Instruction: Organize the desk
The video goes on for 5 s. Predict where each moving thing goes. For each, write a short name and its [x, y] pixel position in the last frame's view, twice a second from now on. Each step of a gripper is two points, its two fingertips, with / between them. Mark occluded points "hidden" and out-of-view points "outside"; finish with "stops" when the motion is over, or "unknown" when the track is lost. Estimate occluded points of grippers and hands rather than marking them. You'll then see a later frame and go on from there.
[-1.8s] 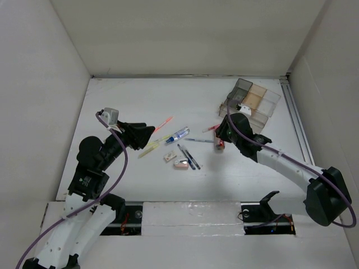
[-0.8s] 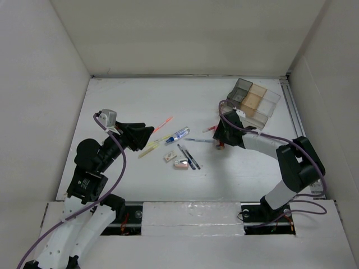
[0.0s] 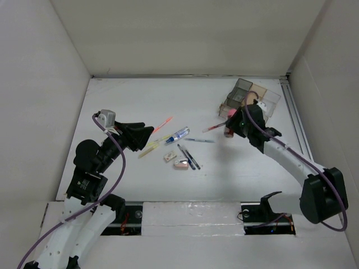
pink-capped bottle: [230, 123] [259, 90] [252, 95] [251, 98] stops
clear bottle with blue cap: [178, 135] [178, 135] [178, 135] [178, 135] [178, 135] [178, 135] [179, 136] [182, 137] [190, 127] [218, 99] [240, 86]
dark blue pen: [186, 157] [186, 157] [186, 157] [186, 157] [186, 157] [186, 157] [186, 157] [189, 160] [193, 164] stops
robot's left gripper: [145, 123]/[153, 126] [145, 124]/[153, 128] [147, 125]/[154, 129] [147, 125]/[154, 129] [145, 124]/[153, 128] [137, 122]/[145, 124] [137, 123]/[146, 125] [138, 123]/[146, 125] [139, 123]/[147, 126] [139, 123]/[148, 126] [142, 124]/[150, 127]
robot's right gripper: [227, 122]/[234, 127] [257, 85]/[262, 91] [249, 93]/[255, 99] [251, 90]/[261, 100] [213, 104]/[213, 104] [179, 131]/[190, 132] [177, 129]/[189, 131] [181, 131]/[189, 132] [185, 129]/[191, 131] [232, 80]/[236, 84] [246, 77]/[250, 81]

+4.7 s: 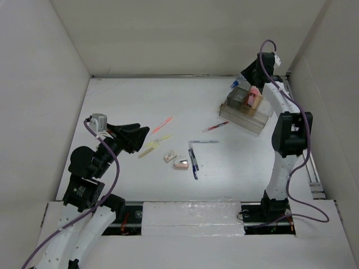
clear bottle with blue cap: [238, 81] [242, 90] [240, 94] [237, 94] stops
small pink stapler: [181, 164] [181, 164] [181, 164] [181, 164] [181, 164] hidden hidden [181, 164] [181, 164] hidden [213, 117]
robot's right gripper: [242, 72]/[246, 76] [249, 80]/[253, 84] [247, 86]/[252, 89] [244, 87]/[246, 89] [200, 117]/[200, 117] [177, 159]/[192, 152] [171, 166]/[185, 153] [171, 166]/[184, 155] [169, 169]/[182, 160] [173, 170]/[178, 167] [195, 129]/[201, 129]

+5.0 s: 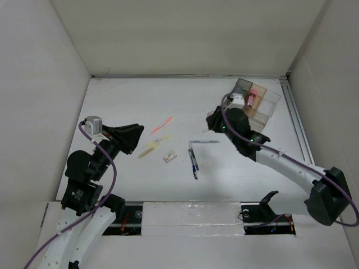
small pink stapler: [213, 117] hidden [266, 111] [267, 112] [267, 113] [267, 113] [267, 113] hidden hidden [267, 113] [267, 113]
white eraser: [170, 156] [170, 156] [170, 156] [170, 156] [170, 156] [170, 156] hidden [238, 105] [259, 105] [262, 108] [263, 109]
robot's left gripper: [139, 124]/[143, 125] [139, 124]/[143, 126] [139, 124]/[143, 126] [139, 124]/[143, 125] [138, 124]/[143, 126] [138, 124]/[143, 126] [138, 124]/[143, 125] [126, 122]/[132, 122] [132, 123]/[138, 123] [134, 122]/[140, 123] [135, 123]/[141, 123]
robot's right gripper: [206, 119]/[211, 119] [265, 107]/[269, 111] [267, 99]/[274, 111] [228, 95]/[228, 95] [164, 149]/[179, 144] [164, 157]/[180, 150] [165, 154]/[174, 150] [216, 105]/[224, 108] [259, 100]/[263, 108] [268, 96]/[273, 109] [218, 113]/[218, 113]

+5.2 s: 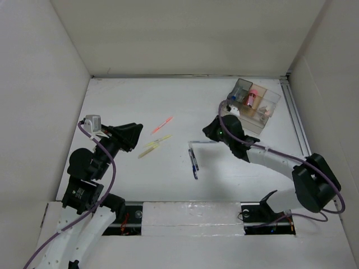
red pen: hidden hidden [215, 126] [214, 125] [211, 120] [211, 113] [250, 109] [251, 113] [252, 116] stops
robot's right gripper: [204, 128]/[205, 129] [200, 128]/[210, 130] [214, 120]/[223, 124] [210, 126]/[213, 127] [206, 128]/[206, 128] [231, 96]/[231, 97] [250, 116]/[250, 117] [249, 109]/[249, 110] [244, 117]/[244, 117] [252, 115]/[252, 116] [256, 111]/[251, 117]

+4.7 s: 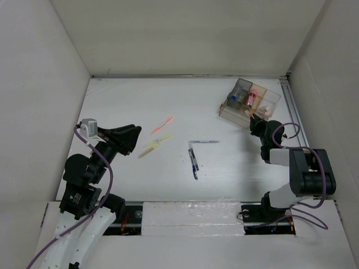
light blue pen: [204, 142] [204, 142] [204, 142] [204, 142] [203, 145] [199, 153] [199, 155] [201, 154] [207, 146] [237, 117] [246, 117]
robot's right gripper: [254, 114]/[252, 117] [255, 107]/[252, 112] [217, 99]/[219, 101] [200, 129]/[214, 127] [199, 138]/[211, 137] [199, 135]/[211, 137] [196, 146]/[202, 145] [198, 151]/[202, 151] [204, 147]/[204, 147] [239, 112]/[239, 112] [248, 114]/[248, 114]

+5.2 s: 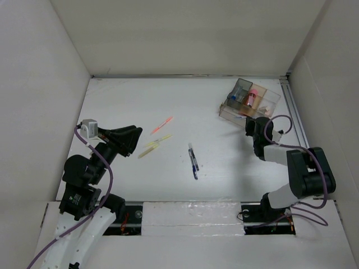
black pen with clear cap: [194, 157] [194, 157] [194, 157] [194, 157] [194, 157] [194, 157] [195, 157] [197, 157] [213, 138] [237, 114] [245, 120]
robot's right gripper: [248, 117]/[248, 117] [253, 118]/[253, 118] [255, 109]/[251, 114] [235, 96]/[235, 96] [190, 134]/[190, 134] [188, 142]/[191, 141] [195, 150]/[197, 150] [195, 157]/[197, 156] [201, 147]/[201, 147] [244, 112]/[244, 112] [245, 120]/[245, 120]

